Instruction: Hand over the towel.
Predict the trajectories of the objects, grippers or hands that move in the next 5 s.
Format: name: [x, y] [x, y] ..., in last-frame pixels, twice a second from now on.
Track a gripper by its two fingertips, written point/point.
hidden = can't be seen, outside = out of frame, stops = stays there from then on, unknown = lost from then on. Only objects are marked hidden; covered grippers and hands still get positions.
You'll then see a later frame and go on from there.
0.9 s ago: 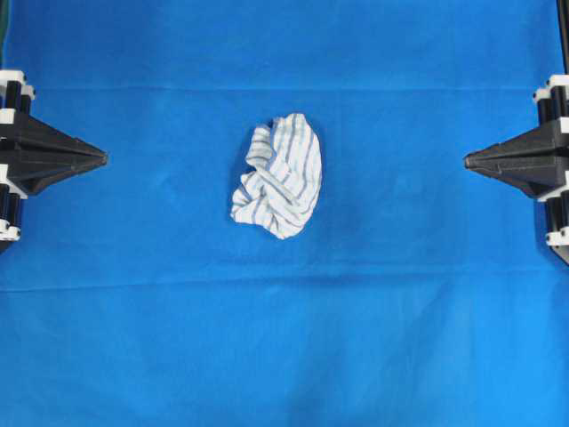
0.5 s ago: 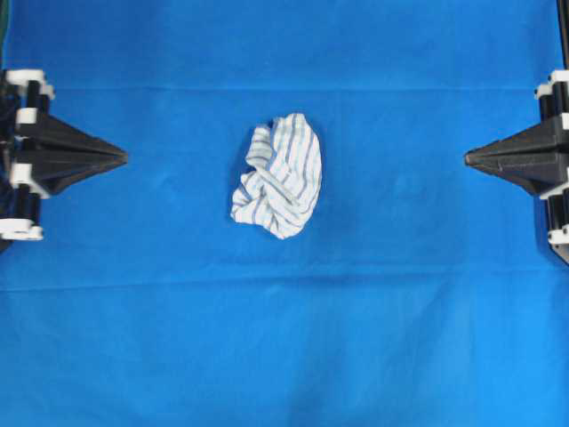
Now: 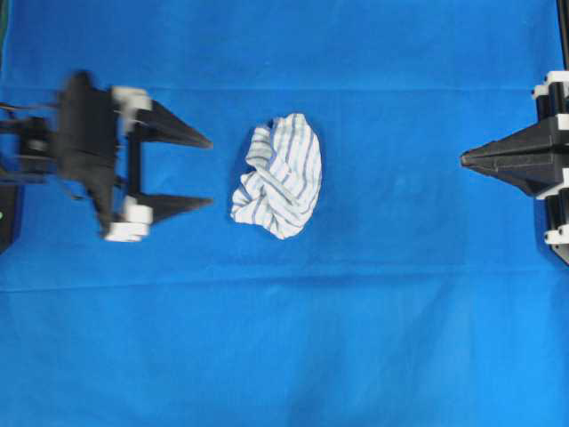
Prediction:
white towel with blue stripes: [280, 176] [280, 176] [290, 175] [290, 149] [279, 116] [277, 113] [267, 115] [249, 118] [233, 120] [230, 119] [235, 119]
robot's left gripper: [211, 138]/[211, 206] [266, 172]/[269, 228] [263, 194]/[263, 211] [259, 146]/[259, 156] [219, 96]/[220, 109] [222, 101]/[223, 114] [222, 105]/[223, 118] [229, 112]/[229, 124] [230, 113]/[230, 125] [232, 115]/[232, 128] [217, 78]/[217, 166]
robot's right gripper: [453, 171]/[452, 150] [440, 176]/[438, 156] [438, 177]/[436, 157] [438, 176]/[436, 157] [436, 177]/[434, 158] [413, 172]/[412, 152] [341, 172]/[343, 94] [225, 153]/[230, 75] [206, 151]/[211, 80] [208, 129]/[210, 104] [225, 126]/[226, 100]

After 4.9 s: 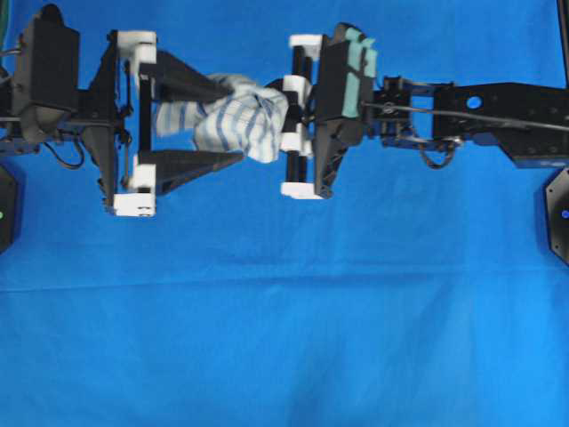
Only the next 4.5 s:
white towel with blue stripes: [227, 118] [272, 122] [317, 126] [294, 158] [285, 168] [273, 175] [257, 185] stops
robot's left gripper: [228, 85]/[228, 158] [130, 62]/[128, 157] [125, 65]/[123, 159] [126, 66]/[123, 160] [127, 69]/[124, 162] [127, 70]/[125, 163] [127, 70]/[125, 163] [128, 73]/[125, 164] [115, 74]/[113, 164] [52, 92]/[50, 177]
robot's right gripper: [215, 128]/[217, 102] [299, 128]/[300, 101] [313, 140]/[315, 114] [286, 176]/[287, 157] [288, 189]/[289, 171] [286, 206]/[289, 152] [300, 177]/[304, 114] [339, 157]/[345, 83] [363, 154]/[368, 78] [462, 164]/[466, 87]

